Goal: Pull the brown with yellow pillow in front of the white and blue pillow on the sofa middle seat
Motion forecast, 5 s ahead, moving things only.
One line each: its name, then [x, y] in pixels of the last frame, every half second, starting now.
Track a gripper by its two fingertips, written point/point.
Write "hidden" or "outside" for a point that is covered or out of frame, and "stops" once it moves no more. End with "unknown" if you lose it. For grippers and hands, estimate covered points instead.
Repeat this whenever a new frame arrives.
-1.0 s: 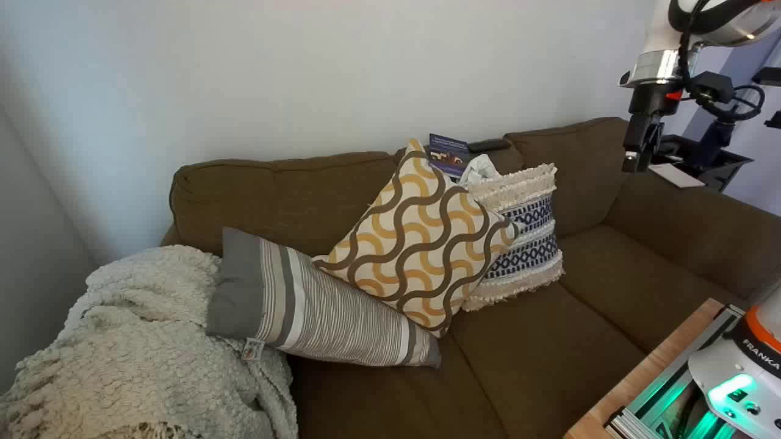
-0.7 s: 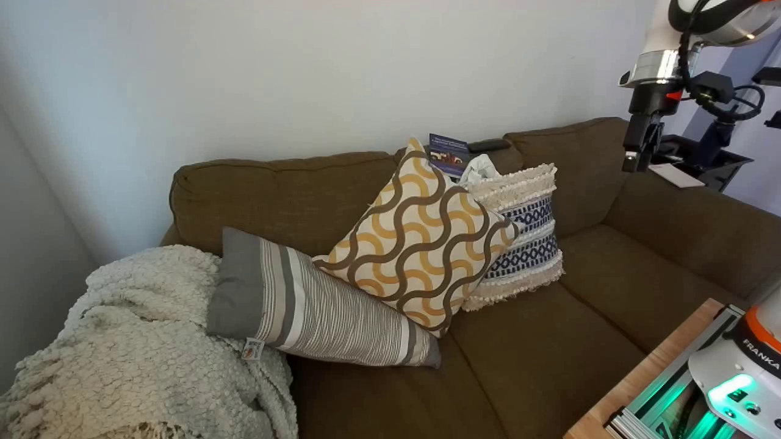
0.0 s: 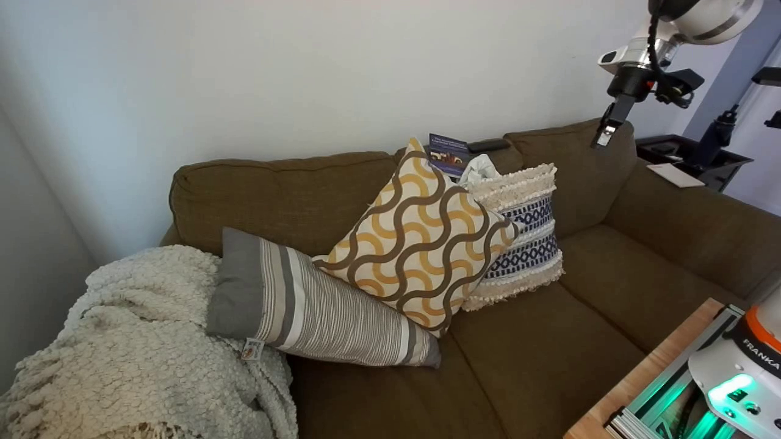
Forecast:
brown and yellow patterned pillow: [419, 241] [419, 241] [419, 241] [419, 241] [419, 241] [418, 241] [417, 241] [416, 242] [456, 246] [496, 250] [531, 258]
black robot gripper: [594, 146]/[602, 146] [543, 172]/[557, 170] [526, 171]/[541, 172] [499, 172]/[514, 179] [472, 173]/[487, 186] [466, 193]/[479, 210] [461, 197]/[469, 214] [462, 200]/[462, 210] [495, 200]/[495, 208] [527, 199]/[527, 207] [562, 191]/[563, 199]

